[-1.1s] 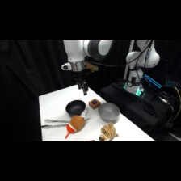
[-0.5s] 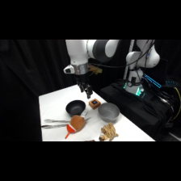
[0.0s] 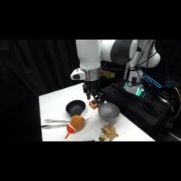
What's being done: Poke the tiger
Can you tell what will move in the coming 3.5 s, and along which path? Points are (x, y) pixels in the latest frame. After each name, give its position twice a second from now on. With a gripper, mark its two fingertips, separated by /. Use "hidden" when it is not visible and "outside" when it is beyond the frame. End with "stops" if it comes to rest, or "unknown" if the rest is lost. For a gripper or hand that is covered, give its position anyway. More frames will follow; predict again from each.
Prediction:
gripper: (89, 99)/(99, 106) (99, 110)/(105, 114) (104, 120)/(104, 121) (106, 128)/(107, 129) (109, 134)/(109, 134) (108, 134)/(109, 135) (108, 126)/(108, 127) (102, 113)/(105, 116)

